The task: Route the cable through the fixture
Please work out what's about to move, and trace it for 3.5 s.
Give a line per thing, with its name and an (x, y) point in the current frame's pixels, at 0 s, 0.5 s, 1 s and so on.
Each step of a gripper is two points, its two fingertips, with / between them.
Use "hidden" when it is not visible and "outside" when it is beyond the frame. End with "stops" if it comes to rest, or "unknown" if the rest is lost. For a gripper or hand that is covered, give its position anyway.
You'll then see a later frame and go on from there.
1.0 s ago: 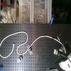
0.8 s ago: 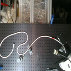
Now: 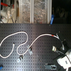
white cable with red band: (26, 43) (26, 42) (26, 42) (25, 41) stops
robot's right gripper: (62, 51)/(63, 50) (61, 49)/(62, 49) (61, 48)/(62, 48) (59, 47)/(60, 47) (60, 46)/(60, 46) (58, 47)/(59, 46) (59, 46)/(59, 45) (59, 45)/(60, 44)

